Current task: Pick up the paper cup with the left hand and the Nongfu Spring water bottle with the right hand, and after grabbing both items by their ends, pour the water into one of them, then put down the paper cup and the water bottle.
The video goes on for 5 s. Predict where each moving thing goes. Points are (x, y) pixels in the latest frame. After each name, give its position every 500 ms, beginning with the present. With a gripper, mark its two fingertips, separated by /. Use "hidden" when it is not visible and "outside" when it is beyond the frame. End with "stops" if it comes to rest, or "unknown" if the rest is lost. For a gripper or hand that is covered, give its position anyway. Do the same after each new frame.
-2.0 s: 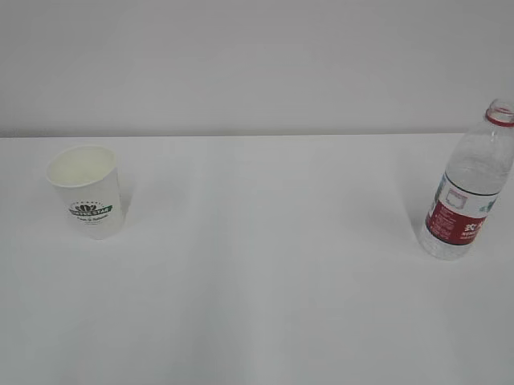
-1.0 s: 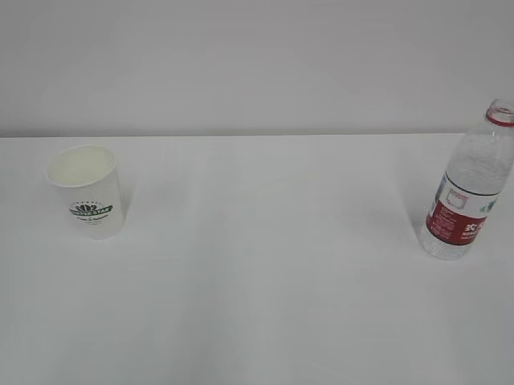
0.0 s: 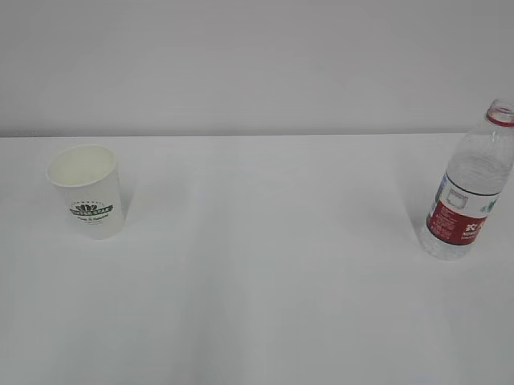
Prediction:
robot's left gripper: outside outside outside outside outside outside outside outside outside/(3, 180) (7, 239)/(52, 241) (7, 269)/(51, 273)
robot's right gripper: outside outside outside outside outside outside outside outside outside (498, 205)/outside (487, 224)/outside

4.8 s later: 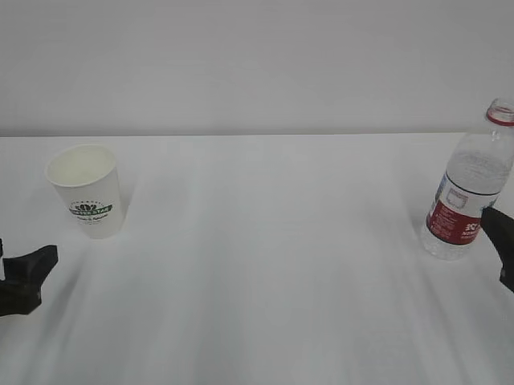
robot's left gripper: (3, 249)/(48, 252) (12, 271)/(55, 277) (23, 244)/(66, 250) (16, 243)/(60, 247) (27, 236)/(73, 240) (37, 236)/(85, 242) (37, 236)/(84, 242) (38, 236)/(84, 241) (38, 236)/(84, 241) (38, 236)/(83, 241) (39, 232)/(83, 236)
robot's right gripper: (491, 222)/outside (478, 233)/outside (462, 263)/(511, 254) (468, 257)/outside (465, 249)/outside (447, 253)/(494, 245) (441, 234)/(487, 229) (438, 219)/(485, 214) (425, 212)/(474, 208) (423, 190)/(472, 187) (427, 190)/(466, 187)

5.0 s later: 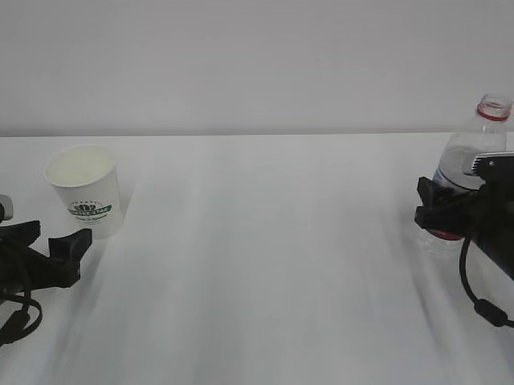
white paper cup with green logo: (87, 192) (87, 192) (87, 192) (87, 192) (87, 191) (89, 186) (90, 182) (92, 178) (98, 178) (121, 181) (148, 197)
clear water bottle with red label: (461, 178) (441, 179) (421, 180) (420, 172) (419, 172) (419, 172) (419, 172) (418, 172) (418, 172) (417, 173) (410, 177)
robot's left gripper: (39, 232)/(83, 236) (39, 231)/(83, 236) (47, 224)/(90, 229) (57, 227)/(100, 233) (66, 220)/(112, 223) (70, 202)/(115, 205) (76, 198)/(121, 199) (79, 189)/(120, 190) (88, 189)/(122, 191) (113, 190)/(145, 197) (148, 201)/(174, 215)
robot's right gripper: (426, 190)/(465, 187) (392, 199)/(427, 190) (384, 200)/(418, 188) (381, 191)/(414, 180) (380, 191)/(414, 180) (380, 191)/(414, 180) (380, 192)/(413, 180) (380, 192)/(412, 180) (380, 191)/(412, 181) (379, 192)/(412, 181) (368, 202)/(398, 188)

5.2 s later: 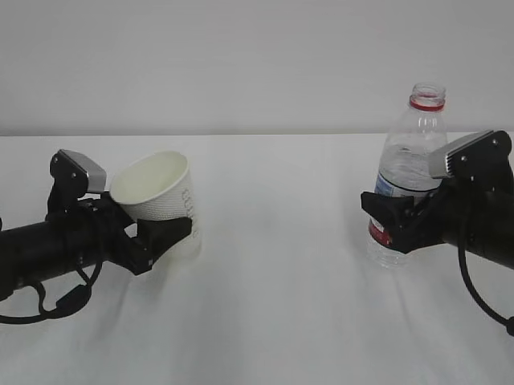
white paper cup with green logo: (159, 203) (162, 200) (189, 223) (221, 251) (235, 265) (239, 269) (241, 271) (257, 296) (271, 319) stops
clear water bottle with red label: (407, 179) (408, 177) (415, 170) (420, 166) (414, 160) (409, 157) (404, 162) (400, 167) (374, 164) (346, 162) (344, 167)
robot's left gripper: (159, 207)/(183, 222) (169, 204)/(189, 225) (193, 224)/(208, 253) (227, 249)/(240, 286) (243, 264)/(256, 306) (242, 268)/(254, 310) (251, 263)/(262, 307) (265, 288)/(273, 339) (280, 308)/(288, 365) stops
robot's right gripper: (368, 203)/(398, 187) (366, 207)/(394, 187) (373, 201)/(402, 177) (377, 201)/(406, 175) (369, 202)/(396, 176) (361, 198)/(386, 171) (355, 212)/(377, 180) (355, 213)/(376, 180) (331, 223)/(350, 186) (308, 211)/(327, 170) (316, 218)/(329, 169)

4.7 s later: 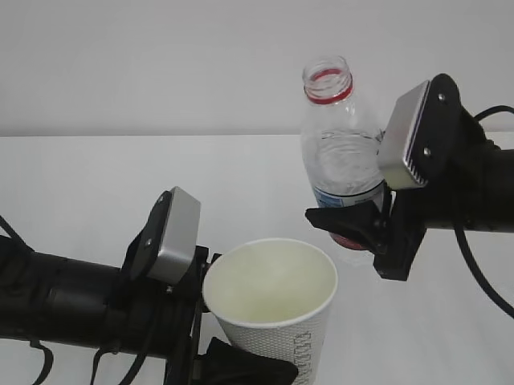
white paper cup with green logo: (271, 319) (270, 322) (270, 304) (269, 300) (268, 300) (268, 300) (268, 300) (268, 300) (268, 302) stops
clear water bottle with red label: (344, 163) (344, 170) (348, 166) (350, 162) (352, 161) (353, 162) (354, 160) (355, 153) (356, 141) (356, 136) (357, 133)
robot's left gripper: (280, 308)/(288, 365) (276, 310)/(285, 367) (279, 300)/(287, 359) (276, 292)/(284, 351) (276, 292)/(284, 351) (276, 292)/(284, 351) (276, 292)/(284, 351) (276, 292)/(284, 351) (276, 293)/(284, 352) (276, 298)/(283, 358) (276, 301)/(282, 362)
robot's right gripper: (313, 215)/(330, 172) (318, 219)/(327, 168) (322, 213)/(329, 160) (325, 194)/(333, 142) (328, 192)/(332, 139) (330, 188)/(332, 134) (332, 185)/(332, 132) (333, 173)/(334, 119) (330, 154)/(334, 100) (332, 150)/(335, 95) (331, 145)/(334, 90)

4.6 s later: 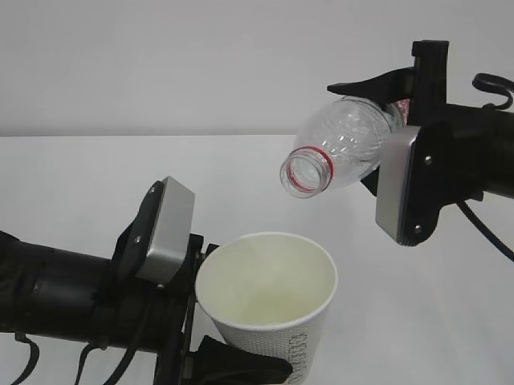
white paper cup with green logo: (267, 310) (267, 305) (267, 300) (267, 295) stops
clear water bottle with red label: (357, 135) (357, 132) (358, 130) (359, 127) (360, 123) stops
robot's left gripper: (276, 300)/(282, 360) (276, 301)/(282, 362) (275, 293)/(283, 351) (273, 287)/(283, 342) stops
robot's right gripper: (332, 148)/(336, 94) (331, 145)/(334, 90) (333, 138)/(335, 84) (335, 134)/(338, 80) (337, 130)/(341, 76) (338, 129)/(342, 75) stops

